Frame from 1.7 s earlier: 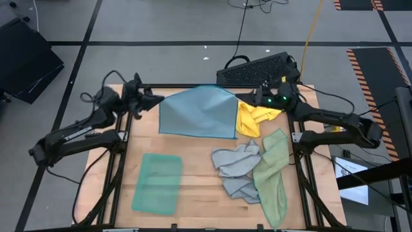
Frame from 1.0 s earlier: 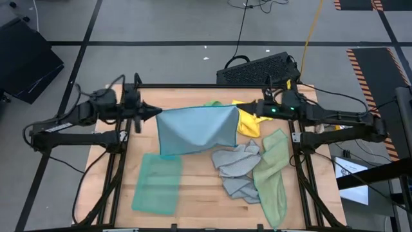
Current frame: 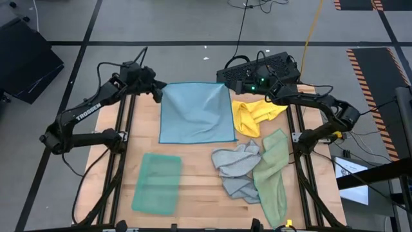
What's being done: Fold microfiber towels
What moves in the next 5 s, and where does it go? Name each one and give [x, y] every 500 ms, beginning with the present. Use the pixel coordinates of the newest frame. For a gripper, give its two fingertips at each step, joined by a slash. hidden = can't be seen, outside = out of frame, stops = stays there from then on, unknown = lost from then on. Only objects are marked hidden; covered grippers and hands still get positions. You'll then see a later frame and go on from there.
blue microfiber towel: [196, 113] [198, 115] [199, 116] [200, 119] [200, 123] stops
robot's left gripper: [167, 85]/[167, 85] [169, 84]/[169, 84] [170, 91]/[170, 91] [168, 108]/[168, 108] [165, 124]/[165, 125] [165, 133]/[165, 133] [166, 132]/[166, 132] [166, 133]/[167, 136] [170, 124]/[172, 126] [169, 118]/[173, 121] [173, 129]/[178, 133]
robot's right gripper: [225, 84]/[225, 84] [233, 77]/[233, 77] [231, 82]/[231, 82] [230, 106]/[230, 106] [232, 120]/[232, 120] [235, 131]/[235, 131] [235, 135]/[235, 135] [233, 135]/[236, 133] [232, 131]/[235, 130] [236, 131]/[239, 130] [237, 135]/[240, 134]

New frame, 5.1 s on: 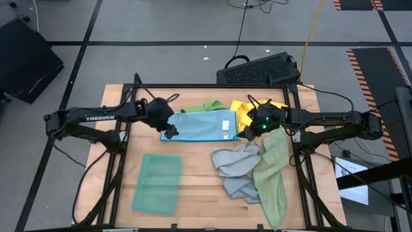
robot's left gripper: [174, 130]/[179, 134] [178, 128]/[181, 135] [172, 113]/[173, 122] [167, 105]/[168, 114] [169, 108]/[169, 116] [167, 116]/[167, 117] [166, 113]/[166, 114] [169, 118]/[170, 118] [171, 124]/[171, 125] [174, 128]/[174, 128] [174, 128]/[174, 129]
robot's right gripper: [238, 136]/[240, 134] [238, 142]/[240, 139] [238, 142]/[240, 141] [235, 129]/[238, 129] [232, 124]/[235, 125] [233, 119]/[236, 119] [224, 108]/[226, 107] [188, 103]/[190, 98] [177, 119]/[177, 113] [175, 126]/[175, 119] [176, 127]/[175, 124]

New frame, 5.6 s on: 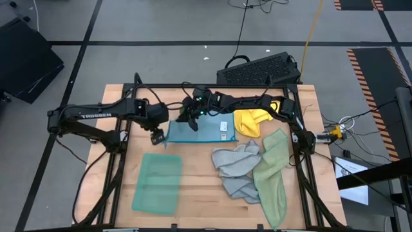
blue microfiber towel: [201, 127] [201, 127] [201, 127] [200, 126] [197, 124] [195, 122] [192, 119] [204, 112] [205, 116] [207, 120] [208, 124]
robot's left gripper: [158, 125]/[162, 134] [161, 134]/[166, 144] [162, 137]/[166, 145] [165, 137]/[165, 138] [164, 130]/[164, 130] [158, 112]/[158, 112] [168, 104]/[168, 104] [178, 100]/[178, 100] [177, 91]/[177, 91] [190, 86]/[190, 86] [191, 105]/[191, 105]
robot's right gripper: [177, 121]/[177, 121] [177, 119]/[177, 119] [177, 117]/[177, 117] [177, 117]/[177, 117] [178, 108]/[178, 108] [184, 110]/[184, 109] [195, 96]/[195, 96] [202, 91]/[202, 91] [208, 91]/[208, 91] [214, 89]/[214, 89] [215, 100]/[215, 100]

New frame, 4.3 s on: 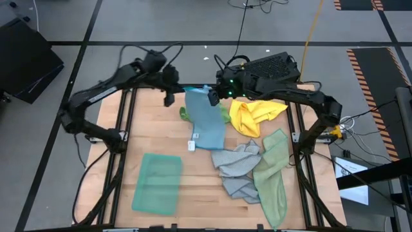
blue microfiber towel: [206, 119] [207, 123] [209, 127] [210, 130] [209, 127] [208, 118] [209, 122] [210, 127] [210, 130] stops
robot's left gripper: [185, 90]/[185, 90] [192, 93]/[192, 93] [193, 114]/[193, 114] [196, 125]/[196, 125] [200, 109]/[200, 109] [193, 84]/[193, 84] [194, 101]/[194, 102] [198, 116]/[198, 116] [199, 124]/[199, 124] [198, 127]/[198, 127] [197, 131]/[197, 132]
robot's right gripper: [211, 90]/[211, 90] [213, 95]/[213, 95] [217, 109]/[217, 109] [219, 120]/[219, 120] [214, 103]/[214, 103] [219, 88]/[219, 88] [218, 98]/[218, 98] [219, 112]/[219, 112] [219, 119]/[219, 119] [219, 124]/[219, 124] [218, 127]/[219, 127]

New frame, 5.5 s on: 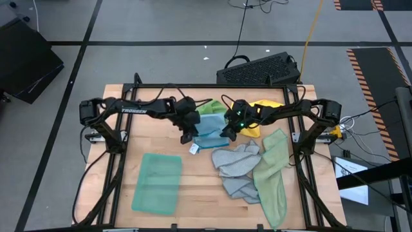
robot's left gripper: [198, 134]/[198, 137] [200, 132]/[201, 138] [199, 140]/[200, 145] [198, 146]/[197, 156] [198, 146]/[197, 155] [200, 144]/[199, 155] [198, 145]/[197, 156] [194, 146]/[194, 148] [195, 135]/[195, 136] [201, 98]/[201, 98] [194, 109]/[194, 109]
robot's right gripper: [220, 135]/[221, 132] [222, 139]/[223, 137] [219, 144]/[220, 141] [221, 152]/[222, 146] [223, 151]/[223, 145] [223, 153]/[222, 149] [221, 148]/[221, 148] [219, 143]/[219, 143] [217, 133]/[217, 133] [219, 95]/[219, 95] [219, 104]/[220, 104]

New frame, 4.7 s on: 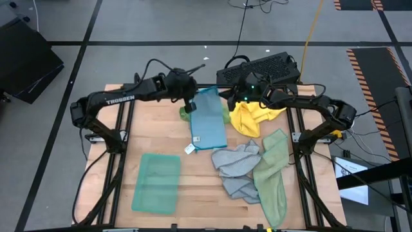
blue microfiber towel: [208, 119] [208, 127] [208, 125] [208, 124] [209, 127] [209, 129] stops
robot's left gripper: [198, 93]/[198, 93] [194, 116]/[194, 116] [197, 108]/[197, 108] [197, 102]/[197, 103] [197, 114]/[198, 115] [195, 124]/[195, 124] [196, 129]/[196, 130] [195, 131]/[195, 131] [195, 133]/[195, 133] [192, 133]/[193, 138] [186, 120]/[189, 128]
robot's right gripper: [219, 94]/[219, 94] [221, 109]/[221, 109] [221, 94]/[221, 94] [223, 93]/[223, 93] [224, 98]/[224, 98] [224, 110]/[224, 110] [223, 114]/[223, 114] [224, 121]/[224, 121] [225, 125]/[225, 125] [226, 129]/[228, 126] [234, 125]/[237, 123]

